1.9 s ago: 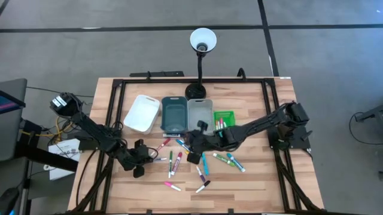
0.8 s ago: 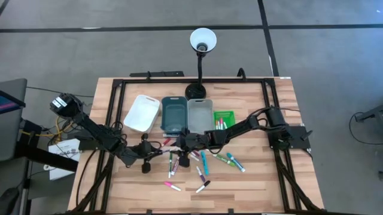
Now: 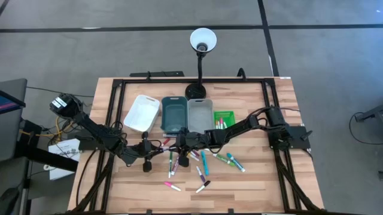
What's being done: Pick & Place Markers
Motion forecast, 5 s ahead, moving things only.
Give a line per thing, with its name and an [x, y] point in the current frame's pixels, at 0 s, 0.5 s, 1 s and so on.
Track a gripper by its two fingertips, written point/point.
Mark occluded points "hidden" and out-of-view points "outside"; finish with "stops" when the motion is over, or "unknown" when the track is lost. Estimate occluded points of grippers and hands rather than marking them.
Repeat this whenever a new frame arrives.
thin purple marker: [169, 148] [170, 148] hidden hidden [205, 116] [201, 116] stops
thin magenta marker: [160, 147] [160, 147] [160, 147] [160, 147] [160, 147] [160, 147] [160, 147] [161, 148] [164, 147] [167, 146] [169, 145]
robot's right gripper: [170, 150]/[170, 149] [173, 149]/[173, 148] [207, 124]/[207, 123] [214, 121]/[215, 121] [207, 119]/[208, 119] [204, 122]/[206, 121] [197, 121]/[198, 119] [183, 133]/[186, 126] [172, 150]/[172, 142] [169, 149]/[168, 143] [168, 147]/[168, 144]

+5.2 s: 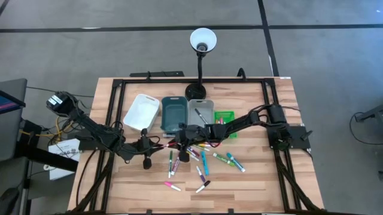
thin magenta marker: [169, 145] [169, 145] [182, 126] [205, 116] hidden [205, 118] stops
thin dark green marker: [170, 164] [170, 164] [170, 164] [170, 164] [170, 164] [170, 164] [170, 164] [171, 164] [172, 163] [174, 160] [177, 154]
thick red marker: [177, 164] [177, 164] [177, 164] [177, 164] [177, 164] [177, 164] [177, 164] [177, 164] [182, 164] [186, 165] [187, 165]
robot's left gripper: [163, 146]/[164, 147] [163, 145]/[164, 148] [163, 140]/[164, 144] [163, 140]/[164, 144] [163, 140]/[164, 144] [164, 150]/[164, 154] [168, 160]/[167, 164] [173, 160]/[168, 166] [169, 159]/[166, 163] [168, 159]/[168, 160] [171, 152]/[170, 153]
robot's right gripper: [168, 147]/[168, 145] [168, 146]/[168, 145] [184, 128]/[185, 127] [206, 118]/[208, 117] [205, 120]/[207, 118] [199, 125]/[201, 121] [191, 135]/[193, 131] [192, 136]/[194, 131] [192, 136]/[194, 131] [187, 144]/[189, 140] [177, 154]/[179, 149]

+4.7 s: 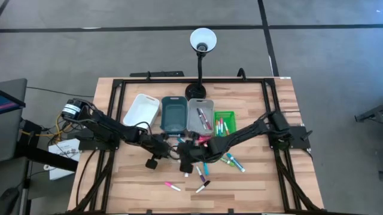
thin purple marker: [202, 119] [201, 119] [201, 119] [201, 119] [201, 119] hidden hidden hidden hidden [199, 127] [200, 127]
thin magenta marker: [205, 119] [205, 119] [205, 119] [205, 119] [205, 119] hidden [206, 120] hidden hidden [206, 127] [206, 127]
thin dark green marker: [175, 158] [178, 151] [178, 150] [181, 148] [189, 140] [196, 135] hidden hidden hidden [203, 128] [203, 128]
thick red marker: [187, 165] [187, 165] [187, 165] [187, 165] [187, 165] [187, 165] [187, 165] [186, 165] [183, 166] [180, 166] [174, 166]
gray bin: [200, 116] [200, 116] [200, 116] [200, 116] [200, 116] [200, 116] [200, 116] [200, 117] [199, 122] [199, 125] [199, 125]
pink highlighter: [203, 138] [203, 138] [203, 138] [203, 138] hidden [203, 138] [203, 138] [203, 138] hidden hidden [202, 147]
orange highlighter: hidden hidden hidden hidden hidden [210, 142] [210, 142] [210, 144] [209, 148] [209, 152] [209, 152]
robot's left gripper: [169, 156]/[169, 158] [171, 149]/[171, 150] [173, 148]/[173, 149] [175, 144]/[174, 147] [175, 152]/[174, 156] [171, 163]/[169, 166] [170, 165]/[169, 168] [169, 173]/[168, 177] [168, 177]/[165, 185] [169, 178]/[166, 185] [169, 180]/[169, 180]
robot's right gripper: [180, 152]/[181, 147] [177, 153]/[178, 149] [177, 152]/[178, 150] [183, 147]/[183, 146] [206, 121]/[207, 120] [208, 120]/[208, 119] [206, 122]/[209, 118] [204, 127]/[208, 122] [193, 131]/[197, 126] [187, 135]/[190, 129] [182, 158]/[185, 153]

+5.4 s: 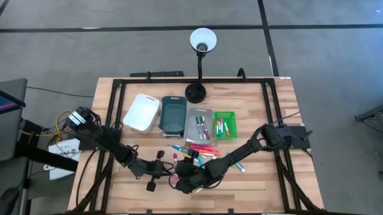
white marker with pink cap: [179, 179] hidden hidden [190, 162] [189, 161] [189, 162] [188, 163] [188, 162] [189, 162] [191, 158] [193, 155]
robot's left gripper: [173, 175]/[173, 175] [172, 171]/[172, 171] [172, 170]/[172, 170] [181, 154]/[181, 159] [184, 157]/[184, 162] [188, 160]/[188, 164] [184, 158]/[184, 163] [185, 158]/[185, 163] [185, 159]/[185, 162] [188, 157]/[188, 159] [188, 155]/[187, 156]
robot's right gripper: [176, 168]/[178, 162] [175, 168]/[177, 163] [179, 170]/[181, 165] [190, 164]/[192, 159] [193, 166]/[195, 161] [193, 166]/[195, 160] [193, 166]/[195, 161] [204, 167]/[206, 162] [205, 166]/[207, 160] [217, 158]/[219, 154] [209, 160]/[209, 156]

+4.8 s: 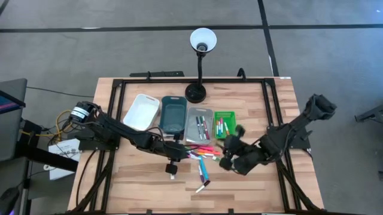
white marker with pink cap: [193, 156] [194, 154] [195, 152] [196, 150] [197, 150] [196, 150] [196, 150] [211, 137] [221, 128] stops
robot's left gripper: [189, 155]/[188, 157] [189, 152]/[189, 154] [188, 148]/[188, 150] [188, 148]/[188, 150] [189, 149]/[189, 151] [189, 149]/[189, 151] [189, 148]/[189, 151] [185, 149]/[185, 153] [181, 143]/[181, 146] [181, 145]/[181, 148] [185, 152]/[184, 155]
robot's right gripper: [216, 144]/[217, 141] [203, 154]/[204, 151] [195, 157]/[196, 150] [193, 154]/[194, 149] [194, 153]/[195, 148] [194, 151]/[194, 150] [194, 151]/[194, 150] [200, 146]/[201, 145] [226, 127]/[227, 126] [224, 129]/[225, 128] [222, 131]/[226, 128]

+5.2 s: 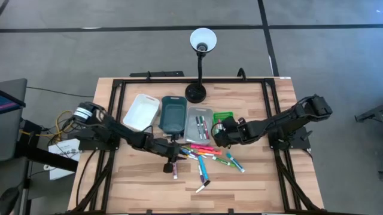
white marker with yellow cap: [190, 157] [190, 157] [190, 157] [191, 157] [192, 156] [193, 156] [194, 154] [195, 152] [195, 150] [197, 148] [200, 145]
robot's right gripper: [219, 130]/[224, 127] [207, 135]/[211, 131] [199, 143]/[202, 138] [198, 147]/[200, 142] [198, 156]/[199, 149] [195, 155]/[196, 149] [192, 156]/[193, 150] [193, 155]/[194, 150] [193, 153]/[194, 150] [193, 151]/[193, 150] [199, 147]/[200, 146]

